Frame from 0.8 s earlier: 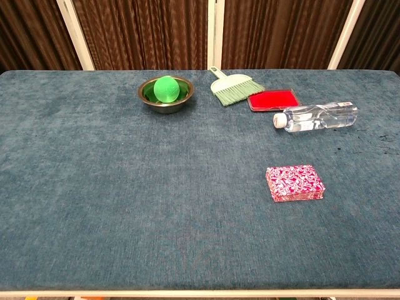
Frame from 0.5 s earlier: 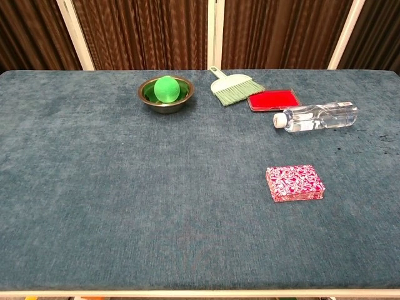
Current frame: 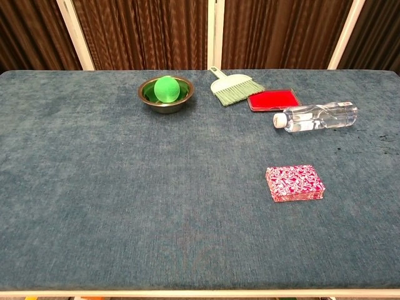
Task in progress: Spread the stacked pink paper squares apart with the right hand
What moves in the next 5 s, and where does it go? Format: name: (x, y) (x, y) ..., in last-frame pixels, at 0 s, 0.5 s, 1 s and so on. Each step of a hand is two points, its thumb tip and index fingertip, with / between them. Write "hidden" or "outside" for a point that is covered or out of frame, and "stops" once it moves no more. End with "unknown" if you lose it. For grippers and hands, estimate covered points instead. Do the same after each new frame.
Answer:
pink patterned paper squares: (295, 180) (295, 180) (295, 180) (295, 180) (295, 180) (293, 179) (292, 177) (297, 167) (350, 157) (386, 159) (379, 171)
right robot hand: outside (359, 187)/(329, 134) (316, 199)/(279, 151) (310, 198)/(278, 157) (305, 197)/(278, 163) (301, 195)/(279, 165) (300, 192)/(279, 164) (304, 183)/(284, 153) (360, 173)/(345, 147) (396, 176)/(385, 154) (388, 186)/(372, 161)

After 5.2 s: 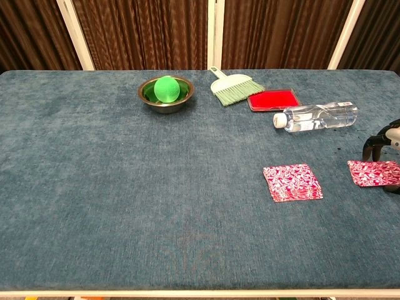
pink patterned paper squares: (292, 179) (292, 179) (292, 179) (292, 179) (290, 178) (289, 178) (287, 169) (276, 155) (253, 145) (239, 142) (236, 141)
right robot hand: (384, 188)/(365, 161) (385, 181)/(358, 143) (331, 181)/(294, 141) (306, 192)/(270, 156) (298, 191)/(269, 163) (296, 192)/(272, 164) (294, 183)/(271, 154) (283, 169)/(261, 140) (260, 157)/(239, 132) (249, 152)/(222, 116) (259, 135)/(225, 87)

